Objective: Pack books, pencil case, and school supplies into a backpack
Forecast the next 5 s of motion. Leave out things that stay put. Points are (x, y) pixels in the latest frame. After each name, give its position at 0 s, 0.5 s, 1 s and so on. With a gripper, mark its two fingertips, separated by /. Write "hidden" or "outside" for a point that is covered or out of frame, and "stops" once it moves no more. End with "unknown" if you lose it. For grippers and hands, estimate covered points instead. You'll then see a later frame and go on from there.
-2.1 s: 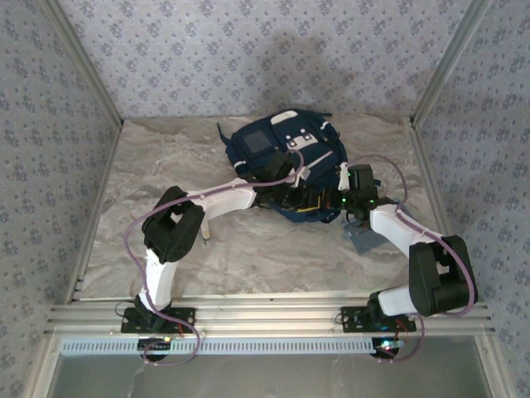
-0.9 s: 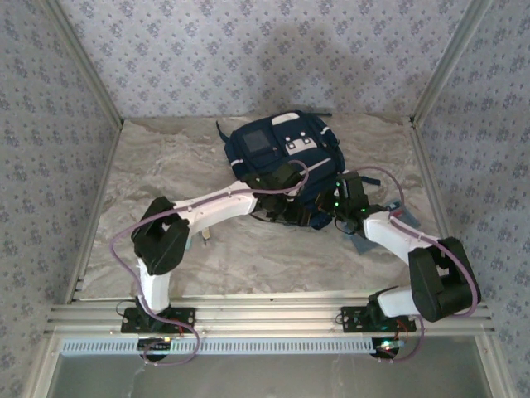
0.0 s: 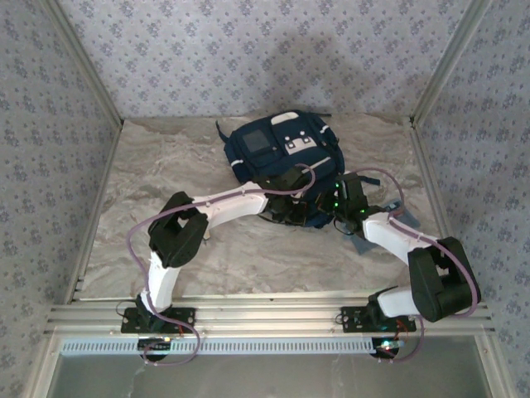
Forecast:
navy blue backpack: (287, 166) (291, 166) (291, 166) (287, 167) (287, 168) (287, 169) (295, 170) (302, 171) (302, 170) (301, 169) (298, 166)
left gripper: (306, 214)/(303, 224) (286, 206)/(284, 215) (292, 203)/(291, 211) (306, 206)/(304, 216) (302, 209)/(301, 218) (300, 211)/(298, 220) (285, 208)/(283, 217) (263, 193)/(262, 201) (257, 187)/(255, 194) (263, 190)/(262, 198) (283, 194)/(282, 202)
right gripper: (319, 197)/(316, 206) (326, 197)/(325, 206) (326, 197)/(325, 206) (314, 199)/(315, 208) (313, 201)/(314, 210) (313, 202)/(314, 211) (325, 202)/(327, 211) (331, 202)/(334, 211) (334, 198)/(337, 207) (337, 193)/(338, 201) (325, 190)/(324, 200)

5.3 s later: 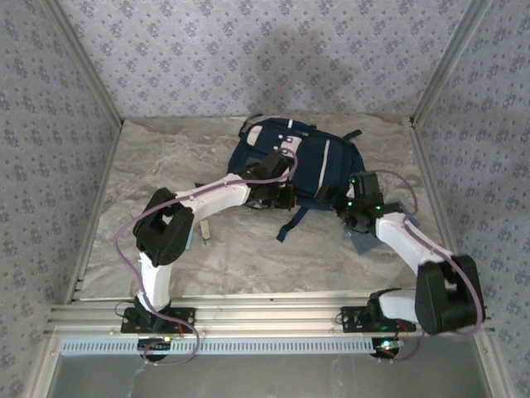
navy blue backpack: (296, 164) (294, 164) (295, 163) (295, 164) (295, 165) (290, 167) (281, 170) (278, 171) stops
left gripper: (296, 197)/(294, 205) (291, 199)/(289, 207) (279, 194)/(278, 202) (273, 186)/(272, 195) (269, 179)/(268, 188) (264, 163)/(263, 173) (259, 142)/(258, 151) (269, 151)/(268, 161) (295, 176)/(291, 186) (303, 191)/(298, 200) (299, 194)/(295, 203)
right gripper: (319, 189)/(316, 199) (322, 197)/(322, 204) (320, 197)/(322, 203) (327, 186)/(328, 193) (337, 173)/(336, 181) (318, 170)/(317, 179) (280, 173)/(279, 183) (296, 168)/(295, 179) (324, 152)/(323, 163) (323, 145)/(322, 154) (318, 151)/(319, 160)

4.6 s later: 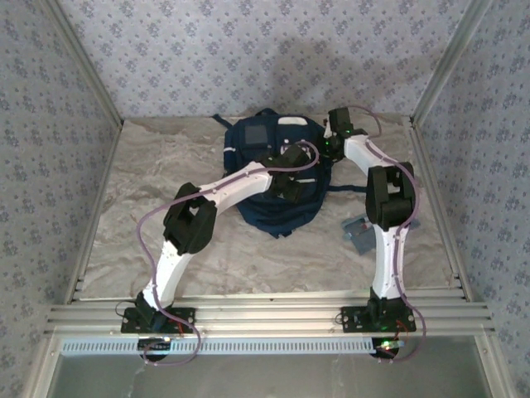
navy blue backpack: (278, 171) (277, 172) (277, 172) (279, 171) (281, 170) (281, 170) (281, 170) (287, 171) (296, 171) stops
left gripper: (301, 192)/(296, 201) (299, 195)/(295, 203) (299, 195)/(295, 203) (300, 192)/(297, 200) (301, 188)/(299, 197) (302, 188)/(300, 197) (302, 188)/(300, 197) (301, 185)/(298, 193) (299, 180)/(296, 188) (287, 173)/(286, 182) (266, 175)/(265, 184)
right gripper: (320, 145)/(320, 154) (317, 153)/(319, 161) (318, 154)/(320, 163) (320, 164)/(321, 173) (323, 174)/(323, 184) (324, 154)/(324, 163) (322, 152)/(322, 161) (319, 164)/(320, 173) (316, 178)/(317, 188) (313, 187)/(313, 197) (309, 189)/(310, 199)

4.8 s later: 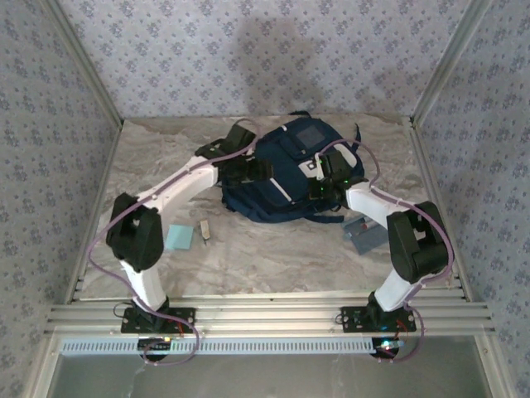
navy blue backpack: (294, 172) (296, 172) (303, 181) (306, 183) (308, 192) (310, 201) (309, 201) (308, 201) (306, 199) stops
blue-grey book: (380, 226) (380, 226) (381, 226) (382, 227) (386, 231) (391, 236) stops
red-capped marker: (382, 218) (382, 218) (382, 219) (384, 219) (386, 222) (389, 226) stops
blue-capped marker: (377, 214) (377, 214) (377, 215) (379, 215) (381, 219) (383, 223) stops
left gripper: (272, 167)/(272, 177) (256, 187)/(254, 195) (251, 192)/(249, 200) (251, 191)/(249, 199) (255, 184)/(254, 192) (271, 183)/(269, 192) (298, 201)/(296, 211) (314, 232)/(310, 241) (310, 234)/(306, 241) (306, 228)/(302, 236) (305, 223)/(302, 231)
right gripper: (310, 188)/(311, 198) (309, 190)/(310, 200) (302, 205)/(304, 215) (299, 211)/(302, 221) (287, 214)/(292, 225) (289, 206)/(293, 219) (338, 196)/(335, 208) (357, 212)/(355, 222) stops

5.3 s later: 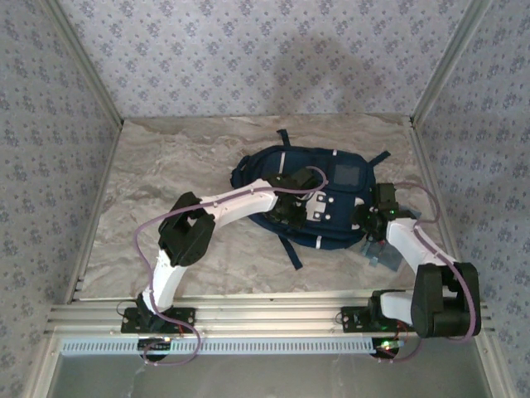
navy blue backpack: (305, 197) (305, 197) (304, 193) (302, 183) (296, 173) (297, 168) (306, 167) (308, 166) (306, 168) (304, 172) (302, 172)
left gripper: (304, 221)/(301, 230) (302, 224)/(298, 232) (286, 216)/(282, 223) (266, 201)/(263, 209) (263, 199)/(261, 206) (284, 202)/(282, 210) (308, 196)/(307, 205) (312, 193)/(311, 203) (301, 192)/(300, 201) (269, 189)/(268, 198) (254, 175)/(253, 184)
right gripper: (354, 211)/(353, 221) (352, 211)/(352, 221) (353, 209)/(352, 218) (353, 196)/(352, 204) (353, 163)/(351, 172) (340, 156)/(337, 166) (318, 184)/(316, 194) (315, 187)/(315, 197) (320, 187)/(321, 196) (324, 190)/(327, 197) (324, 189)/(329, 196)

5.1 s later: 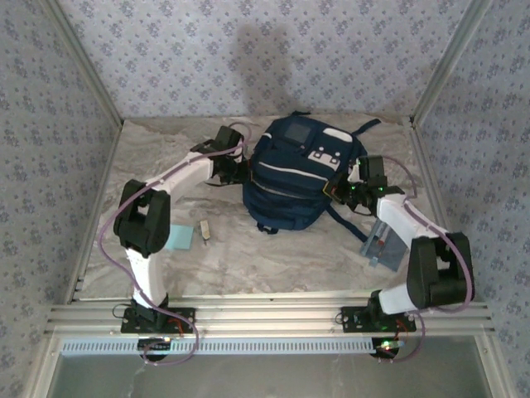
navy blue backpack: (301, 172) (279, 169) (285, 163) stops
blue-grey book: (391, 236) (391, 236) (391, 236) (391, 236) (391, 236) (391, 236) (391, 236) (383, 228) (376, 221) stops
red-capped marker: (389, 226) (389, 226) (389, 226) (389, 226) (389, 226) (389, 226) (389, 226) (383, 219) (377, 212) stops
blue-capped marker: (383, 223) (383, 223) (383, 223) (383, 223) (383, 223) (383, 223) (383, 223) (377, 216) (370, 210) stops
left gripper: (252, 172)/(251, 181) (265, 195)/(264, 205) (307, 190)/(306, 200) (303, 193)/(301, 202) (279, 183)/(277, 192) (280, 180)/(278, 193) (299, 191)/(297, 204) (306, 193)/(304, 205) (307, 190)/(306, 201) (308, 186)/(307, 197) (304, 186)/(304, 197)
right gripper: (324, 188)/(329, 196) (325, 149)/(321, 158) (326, 161)/(321, 172) (316, 177)/(319, 187) (312, 181)/(321, 194) (342, 180)/(344, 192) (376, 202)/(373, 211) (381, 215)/(379, 222) (377, 207)/(374, 214) (382, 200)/(378, 210) (388, 200)/(385, 210)

